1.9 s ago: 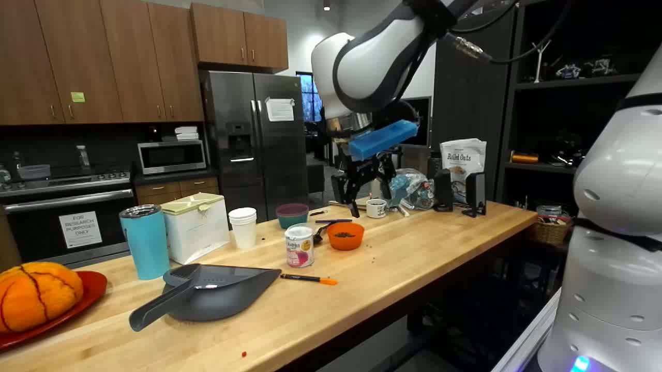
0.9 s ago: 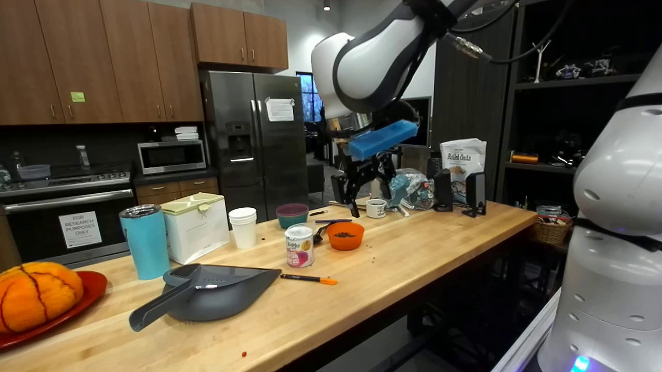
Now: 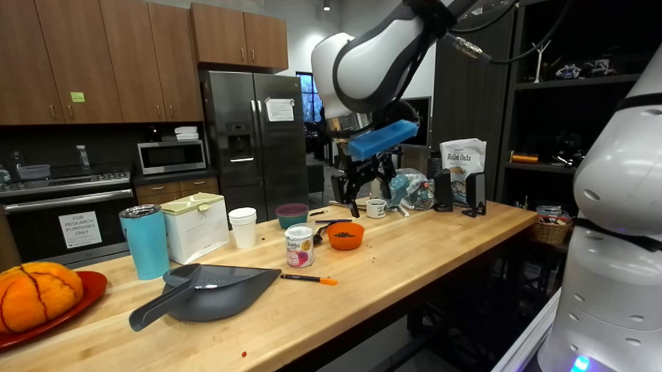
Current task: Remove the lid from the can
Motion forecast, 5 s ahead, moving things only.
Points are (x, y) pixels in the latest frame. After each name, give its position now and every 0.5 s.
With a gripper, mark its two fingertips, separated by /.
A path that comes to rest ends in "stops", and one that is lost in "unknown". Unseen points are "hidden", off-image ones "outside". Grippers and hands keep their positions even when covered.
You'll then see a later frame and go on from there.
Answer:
clear plastic lid: (299, 231) (299, 231) (299, 231) (299, 231) (299, 231) (299, 231) (299, 231) (299, 231) (299, 230) (296, 223) (301, 207)
gripper: (386, 200)/(357, 217) (388, 202)/(359, 218) (383, 203)/(353, 213) (372, 213)/(340, 218) (354, 216)/(323, 218) (342, 220)/(313, 221) (333, 227)/(304, 229) (322, 230)/(308, 231) (316, 227)/(314, 227) (308, 219)/(306, 219) (310, 201)/(309, 201)

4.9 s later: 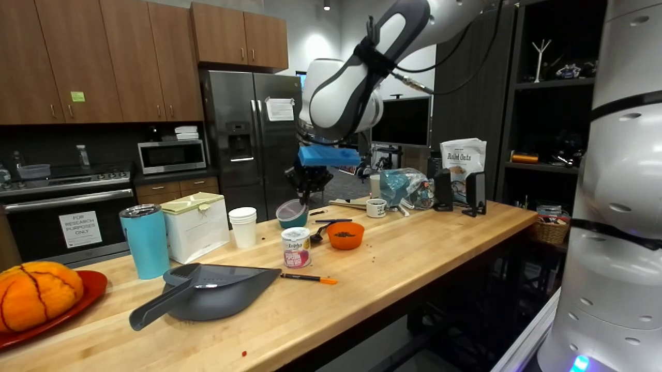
clear plastic lid: (291, 210) (329, 202) (368, 214) (404, 225) (420, 224) (435, 223) stops
gripper: (304, 204)/(303, 204) (344, 198)/(342, 198) (390, 213)/(388, 212) (419, 223)/(418, 223) (439, 222)/(437, 222) (453, 223)/(451, 223) (454, 218)/(453, 217) (446, 214)/(445, 213) (450, 209)/(447, 208) (451, 211)/(435, 208) (431, 215)/(403, 214)

